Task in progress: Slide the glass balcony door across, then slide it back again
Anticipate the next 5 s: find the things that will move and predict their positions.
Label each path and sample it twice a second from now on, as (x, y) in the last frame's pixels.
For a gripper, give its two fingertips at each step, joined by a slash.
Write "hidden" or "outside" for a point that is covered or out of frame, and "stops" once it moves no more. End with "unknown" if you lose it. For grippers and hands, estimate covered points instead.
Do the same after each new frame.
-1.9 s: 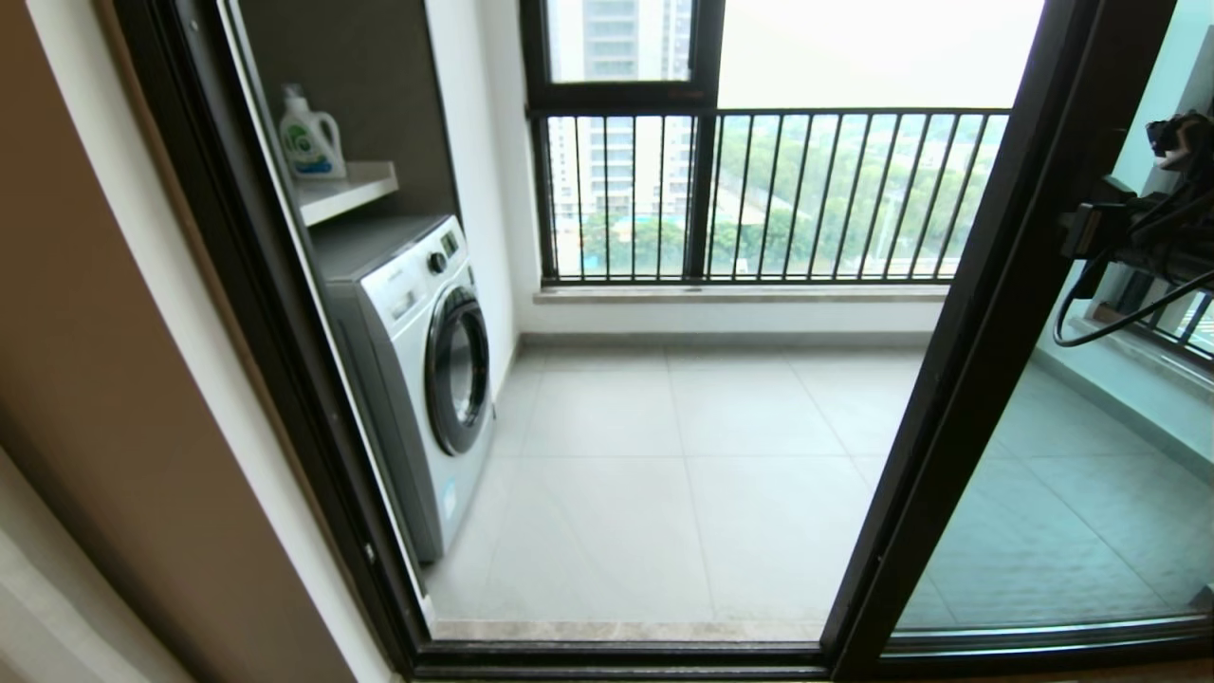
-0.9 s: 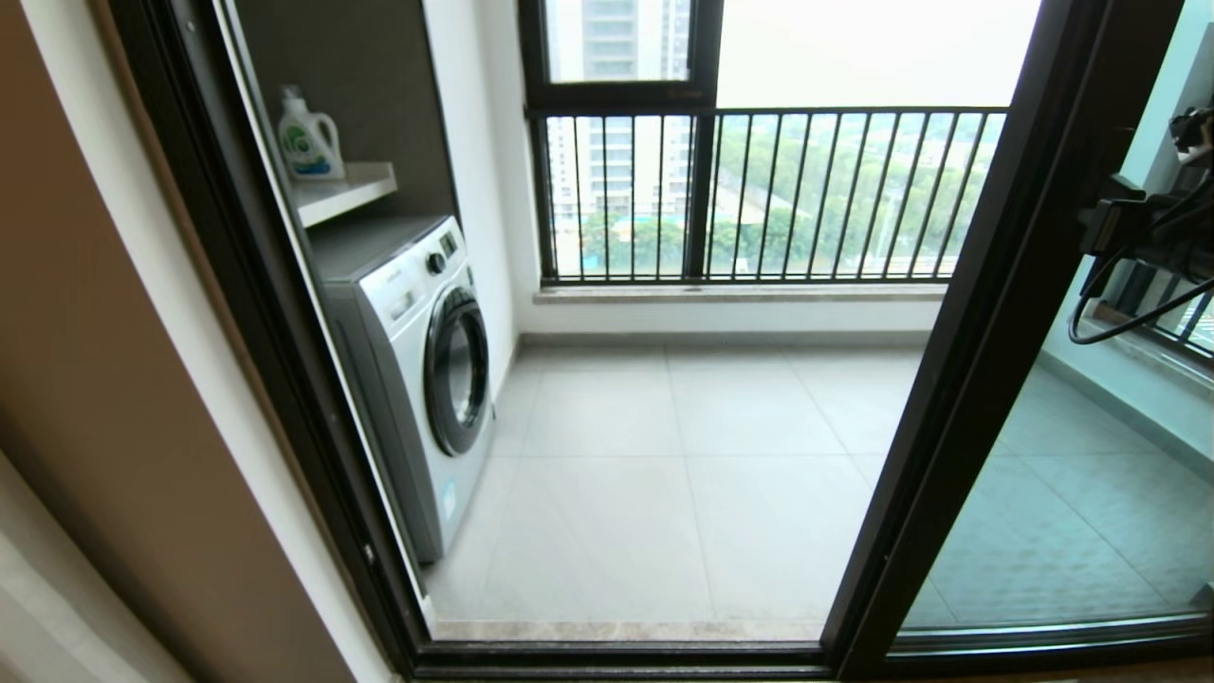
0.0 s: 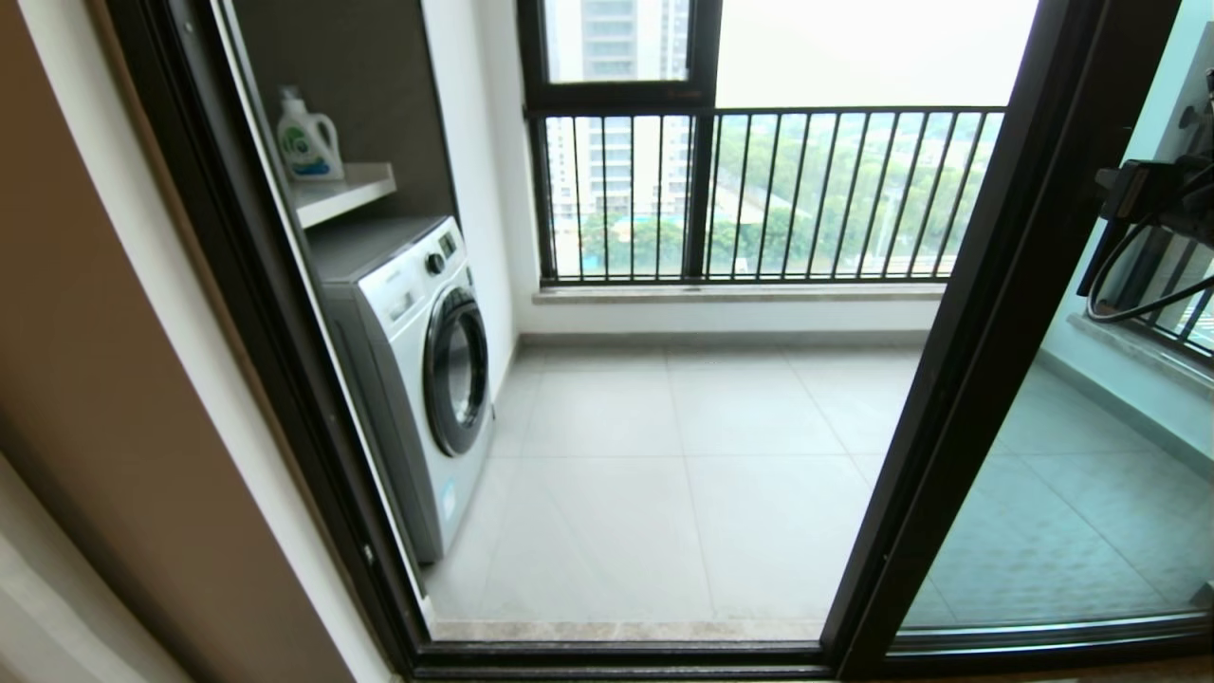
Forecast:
black-framed sliding glass door: (1077, 368) (1077, 368) (1077, 368) (1077, 368) (1077, 368) (1075, 368) (1067, 366) (1056, 364) (1037, 360) (1021, 358) (1005, 355)
right gripper: (1100, 173)/(1096, 184) outside outside (1165, 200)/(1161, 211) (1106, 199)/(1102, 211) (1097, 199)/(1094, 210) (1079, 196)/(1075, 208) (1045, 194)/(1041, 206) (997, 198)/(994, 209) (955, 201)/(951, 212) (912, 204)/(909, 215)

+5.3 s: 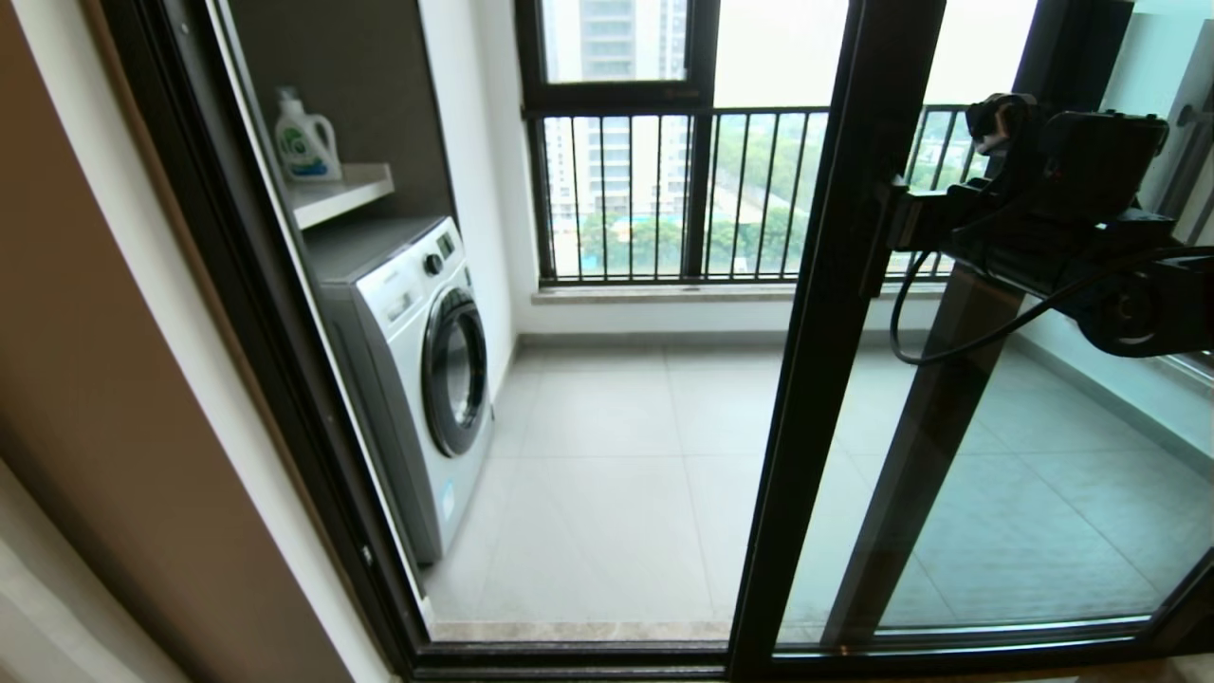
black-framed sliding glass door: (996, 353) (973, 349) (949, 343) (927, 338) (901, 334) (876, 330) (855, 328) (835, 325) stops
right gripper: (888, 205)/(884, 216) (828, 208)/(825, 220) (768, 211)/(765, 223) (709, 214)/(707, 226) (646, 220)/(644, 231) (617, 218)/(615, 230) (726, 191)/(723, 203) (835, 163)/(830, 176) outside outside outside

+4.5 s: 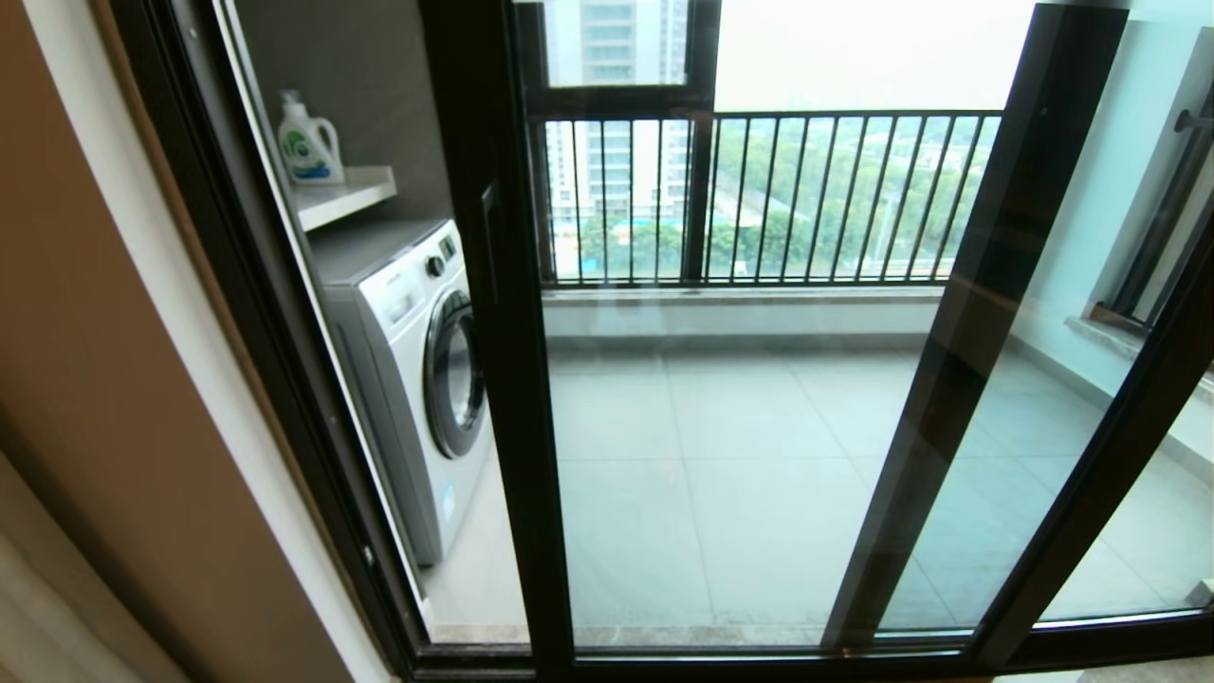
left gripper: outside outside outside outside outside outside outside outside outside (136, 289)/(143, 308) (271, 244)/(278, 261)

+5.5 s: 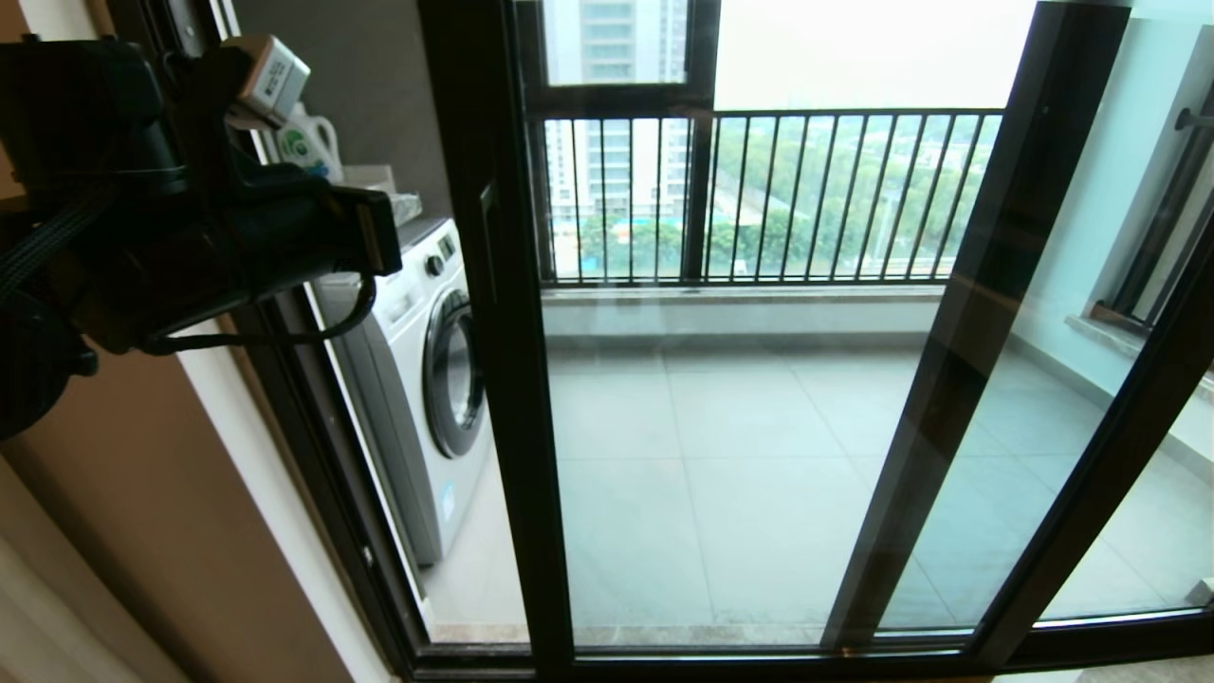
black-framed sliding glass door: (825, 324) (825, 324) (825, 324) (825, 324) (815, 323) (795, 320) (769, 318) (748, 316) (726, 314) (701, 313) (680, 313)
left gripper: (415, 195)/(421, 211) (487, 192)/(491, 203) (532, 190)/(536, 202) (524, 196)/(528, 207) (506, 200)/(510, 211) (473, 212)/(476, 224) (433, 209)/(437, 221) (401, 209)/(405, 220) (367, 212)/(371, 223) (330, 213)/(333, 224) (296, 214)/(300, 226)

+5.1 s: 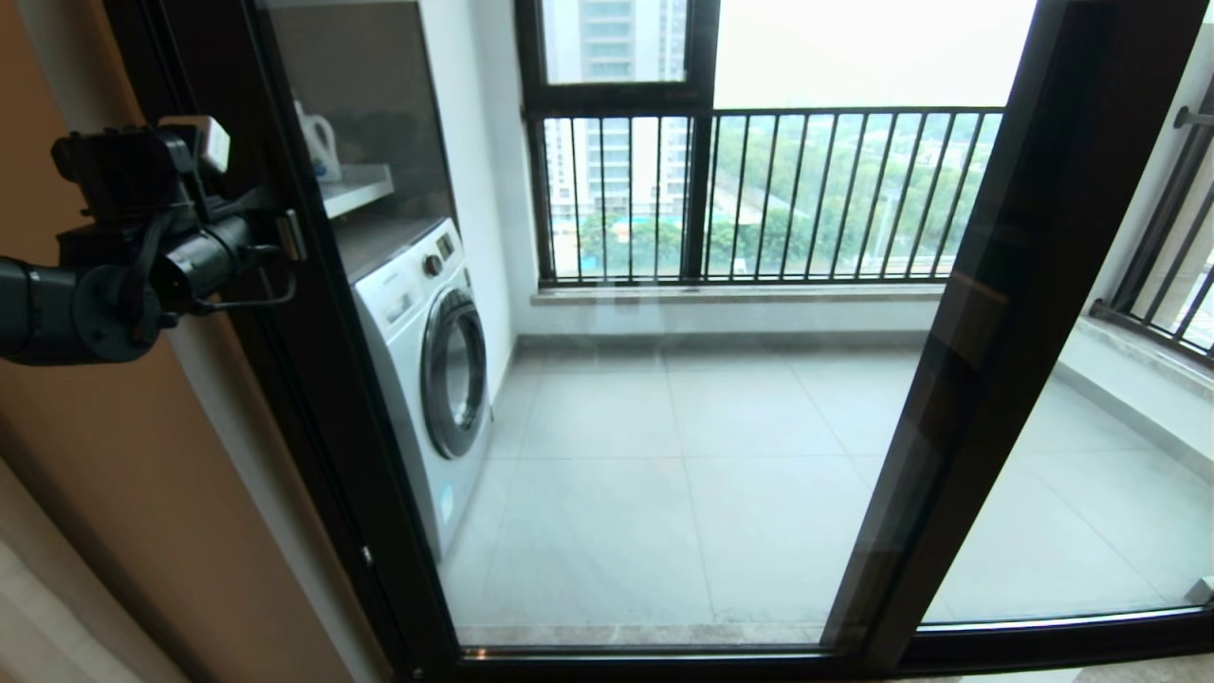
black-framed sliding glass door: (677, 313) (658, 313) stops
left gripper: (292, 214)/(296, 226) (270, 217)/(274, 229) (258, 222)/(262, 233) (258, 221)/(262, 232) (281, 199)/(286, 211) (224, 210)/(229, 222) (167, 221)/(173, 234) (132, 237)/(138, 251) (170, 258)/(176, 271) (175, 247)/(181, 259) (202, 265)/(207, 276)

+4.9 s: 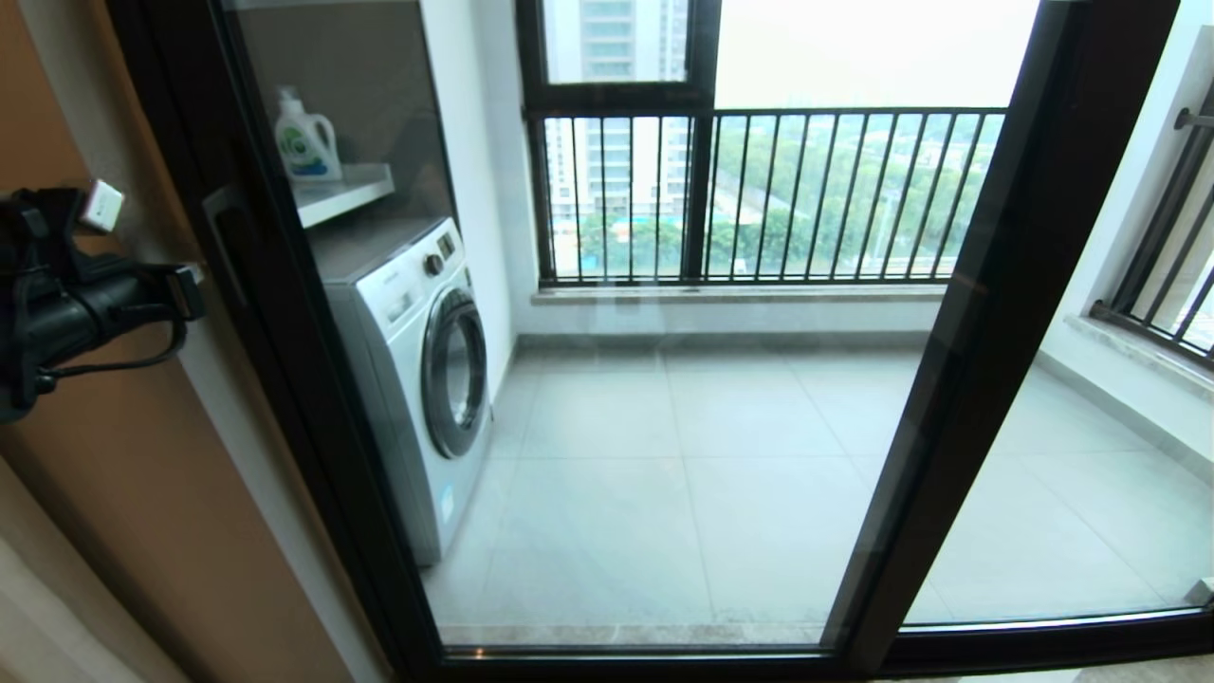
left gripper: (197, 266)/(203, 277) (218, 263)/(223, 275) (298, 256)/(303, 266) (295, 225)/(299, 236) (286, 212)/(290, 223) (272, 279)/(278, 292) (107, 304)/(117, 321) outside outside outside outside

